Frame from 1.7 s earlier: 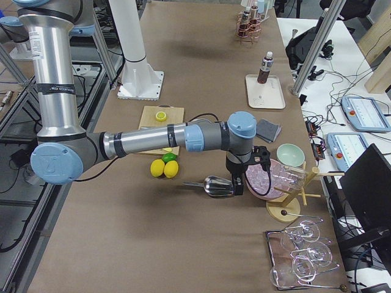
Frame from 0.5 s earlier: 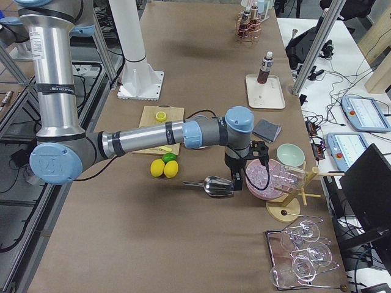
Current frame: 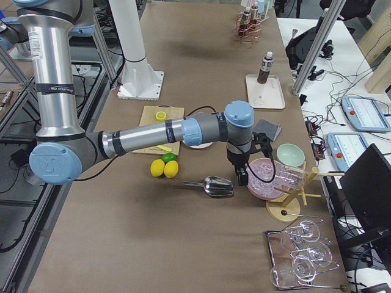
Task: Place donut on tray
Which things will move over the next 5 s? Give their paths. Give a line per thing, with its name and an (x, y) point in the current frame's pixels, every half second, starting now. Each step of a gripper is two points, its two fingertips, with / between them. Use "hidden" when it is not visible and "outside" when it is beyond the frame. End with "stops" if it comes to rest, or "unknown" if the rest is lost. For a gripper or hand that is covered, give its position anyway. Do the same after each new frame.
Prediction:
white plate: (198, 134) (198, 134) (198, 134) (198, 134) (198, 134) (198, 134) (198, 134) (198, 134) (200, 133) (201, 133) (207, 122)
yellow glazed donut: hidden hidden hidden (195, 129) (195, 129) (195, 129) (195, 129) (196, 129) (198, 129) (200, 129) (206, 119)
black robot gripper: (243, 186)/(241, 182) (240, 170)/(239, 166) (236, 154)/(236, 150) (230, 145)/(230, 141) (218, 148)/(218, 144) (207, 151)/(208, 147) (203, 152)/(204, 148) (198, 154)/(200, 149) (197, 152)/(198, 148) (196, 151)/(197, 147) (199, 138)/(200, 135)

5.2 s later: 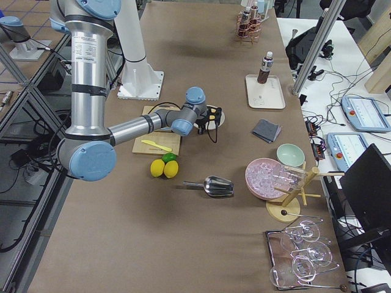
white plate: (209, 118) (225, 108) (242, 99) (257, 90) (261, 91) (265, 92) stops
yellow glazed donut: (208, 115) (225, 106) (242, 96) (258, 88) (262, 89) (266, 90) stops
black robot gripper: (200, 134)/(202, 130) (214, 121)/(217, 118) (229, 109)/(232, 106) (242, 98)/(246, 95) (245, 99)/(249, 96) (249, 101)/(252, 97) (249, 101)/(252, 98) (246, 102)/(248, 98) (242, 102)/(245, 99) (236, 129)/(237, 126) (229, 165)/(229, 161)

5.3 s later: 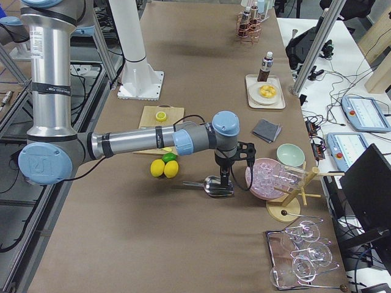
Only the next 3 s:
black robot gripper: (224, 187)/(224, 183) (220, 195)/(220, 190) (215, 202)/(216, 198) (211, 210)/(212, 205) (212, 213)/(212, 208) stops

